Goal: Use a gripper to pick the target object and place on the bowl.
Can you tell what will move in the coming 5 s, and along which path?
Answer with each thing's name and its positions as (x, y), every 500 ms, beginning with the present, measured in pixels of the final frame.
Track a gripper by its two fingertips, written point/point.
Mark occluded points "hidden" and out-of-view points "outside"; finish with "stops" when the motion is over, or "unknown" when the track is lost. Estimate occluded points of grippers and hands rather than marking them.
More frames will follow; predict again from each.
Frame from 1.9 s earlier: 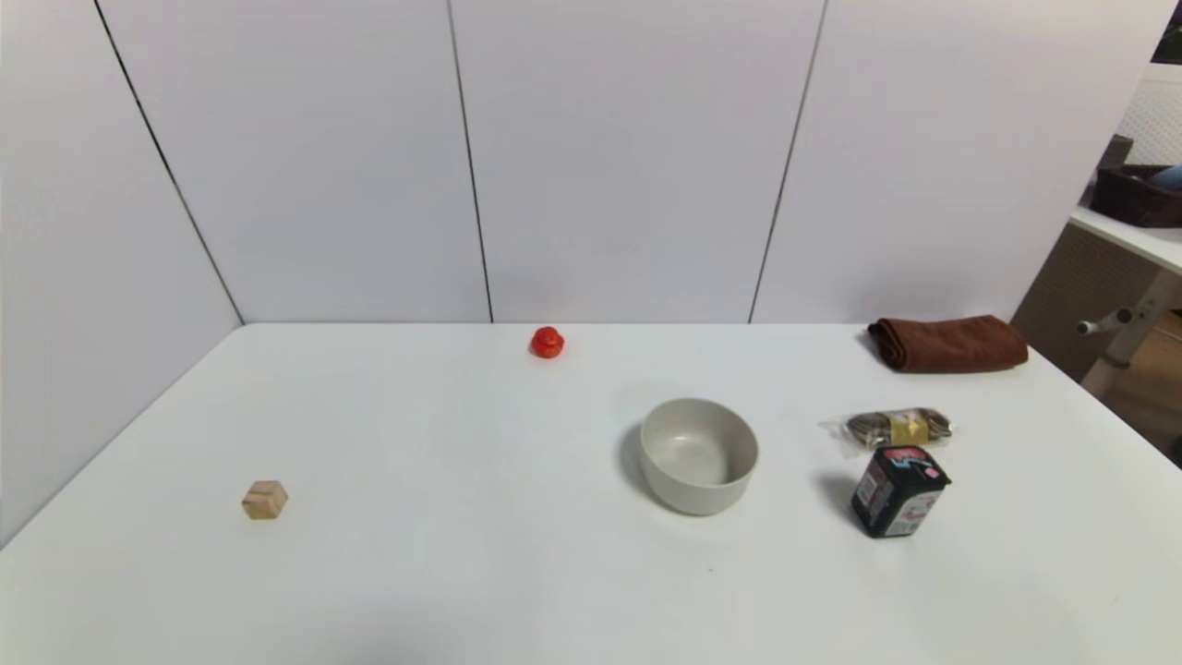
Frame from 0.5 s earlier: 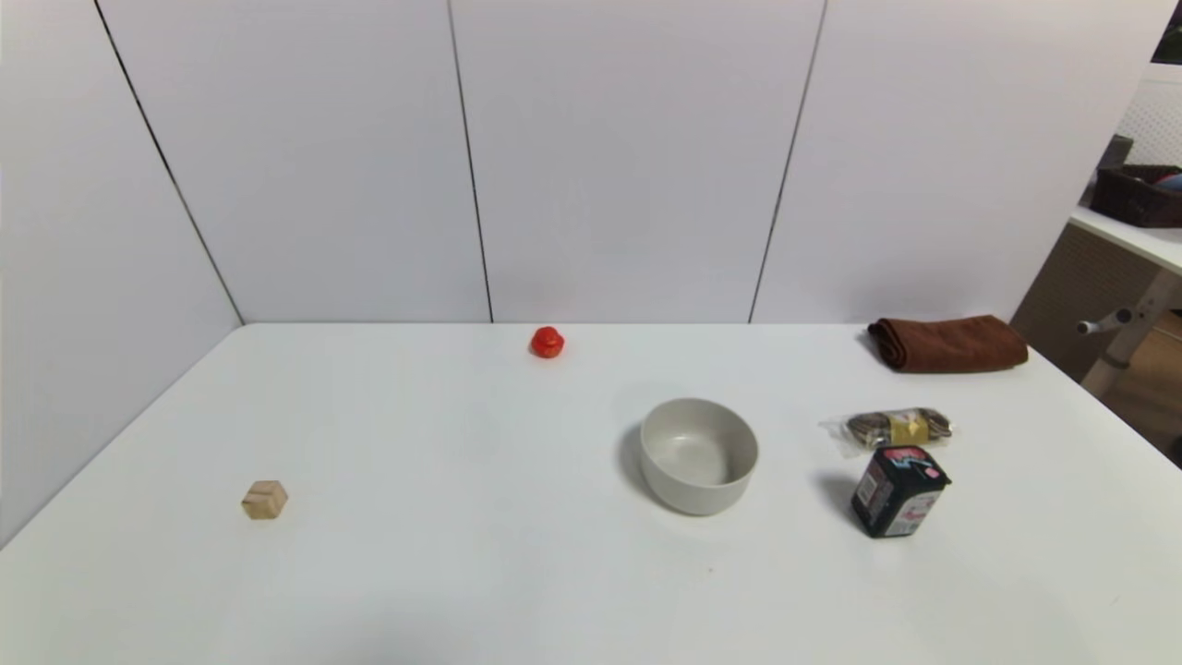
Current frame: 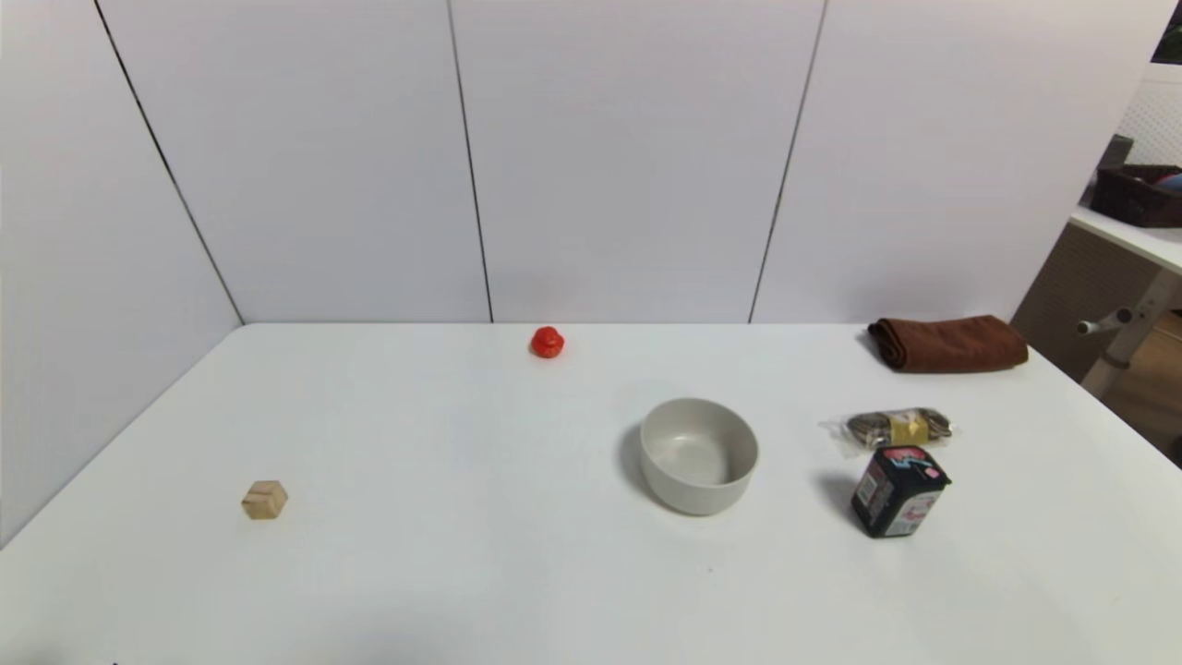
small wooden cube: (264, 499) (264, 499) (264, 499) (264, 499) (264, 499) (266, 499) (268, 500) (271, 495) (326, 436) (480, 369) (620, 353)
robot's left gripper: (3, 632)/outside (55, 484)/(180, 494) (178, 450)/(283, 453) (218, 483)/(314, 484) (224, 497)/(318, 497) (226, 500)/(320, 500) (245, 502)/(299, 502) (263, 500)/(281, 500) (298, 426)/(315, 428) (462, 358)/(476, 362) (619, 339)/(632, 345)

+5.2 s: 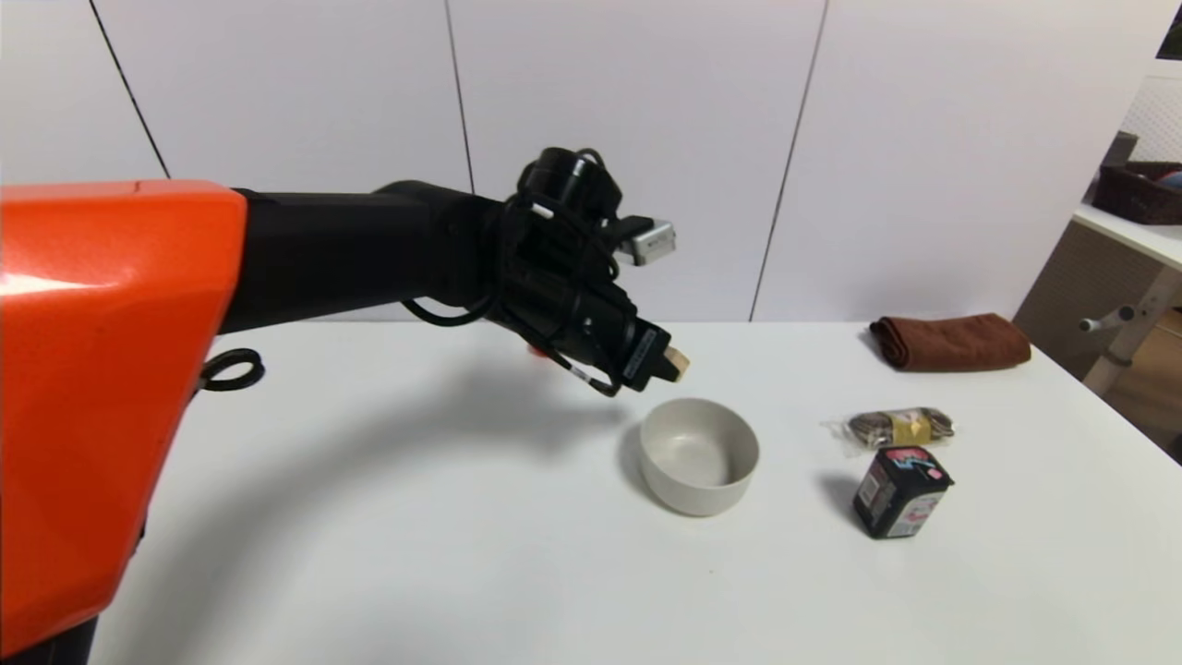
small wooden cube: (670, 364) (719, 432) (717, 449) stops
robot's left gripper: (661, 365)/(674, 372) (707, 430)/(720, 439) (691, 435)/(733, 465) (650, 388)/(714, 430) (448, 305)/(526, 351) (91, 471)/(196, 532) outside/(24, 599) outside outside outside outside

